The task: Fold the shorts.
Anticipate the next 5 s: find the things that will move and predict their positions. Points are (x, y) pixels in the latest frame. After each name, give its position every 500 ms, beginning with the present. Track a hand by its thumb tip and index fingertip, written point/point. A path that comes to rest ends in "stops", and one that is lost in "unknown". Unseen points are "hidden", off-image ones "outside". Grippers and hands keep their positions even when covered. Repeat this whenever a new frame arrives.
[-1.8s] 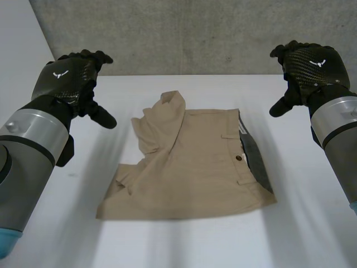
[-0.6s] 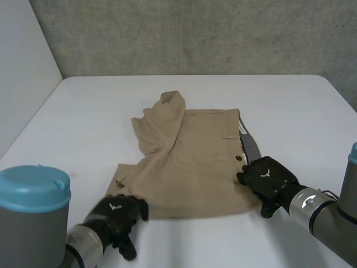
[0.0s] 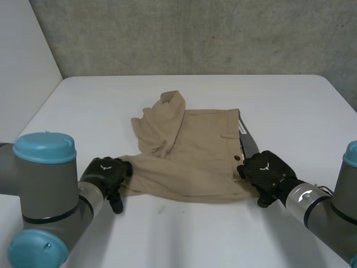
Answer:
khaki shorts: (190, 157) (188, 157) (186, 157) (183, 146) (178, 129) (174, 111) (177, 96) (184, 87) (184, 117) (179, 147) (174, 160)
left robot hand: (118, 210)/(130, 174) (115, 205)/(125, 171) (112, 200)/(121, 168) (103, 171)/(110, 144) (89, 126)/(95, 106) (75, 82)/(81, 68) (89, 48)/(93, 40) (105, 53)/(111, 37) (104, 141)/(116, 115) (104, 183)/(118, 158) (107, 167)/(118, 149)
right robot hand: (262, 204)/(241, 175) (257, 197)/(240, 173) (253, 189)/(240, 171) (259, 167)/(248, 150) (272, 135)/(262, 115) (285, 103)/(276, 81) (277, 72)/(268, 53) (260, 74)/(251, 56) (256, 131)/(243, 111) (261, 172)/(244, 151) (265, 185)/(249, 164)

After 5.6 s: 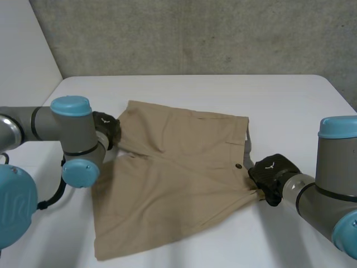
khaki shorts: (168, 176) (167, 177) (167, 177) (166, 178) (165, 174) (166, 168) (166, 167) (169, 162) (174, 136) (176, 130) (176, 130)
left robot hand: (110, 147)/(118, 138) (116, 143)/(125, 124) (115, 141)/(123, 121) (102, 146)/(111, 127) (102, 186)/(114, 151) (119, 244)/(132, 200) (131, 256)/(143, 216) (129, 229)/(139, 204) (126, 131)/(133, 118) (119, 117)/(125, 103) (110, 127)/(117, 111)
right robot hand: (271, 202)/(254, 181) (271, 203)/(254, 182) (272, 205)/(254, 183) (271, 205)/(253, 183) (263, 190)/(248, 170) (251, 169)/(241, 152) (250, 168)/(240, 151) (249, 166)/(240, 148) (248, 124)/(242, 107) (246, 127)/(240, 109) (243, 144)/(237, 123)

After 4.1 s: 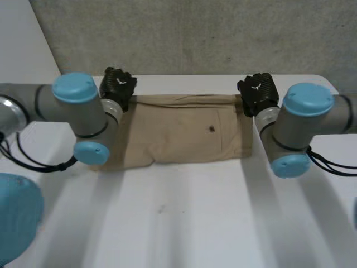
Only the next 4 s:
khaki shorts: (176, 130) (176, 130) (176, 130) (177, 130) (182, 131) (185, 137) (187, 143) (188, 146) (188, 147)
left robot hand: (126, 108)/(132, 97) (117, 119)/(123, 105) (109, 129)/(115, 113) (101, 136)/(107, 114) (94, 131)/(102, 91) (111, 118)/(117, 70) (134, 103)/(138, 50) (168, 143)/(178, 99) (162, 139)/(173, 93)
right robot hand: (248, 113)/(242, 97) (245, 130)/(239, 112) (242, 147)/(236, 126) (244, 158)/(238, 136) (260, 144)/(254, 128) (230, 141)/(216, 114) (188, 141)/(164, 99) (214, 147)/(205, 109) (220, 125)/(210, 82)

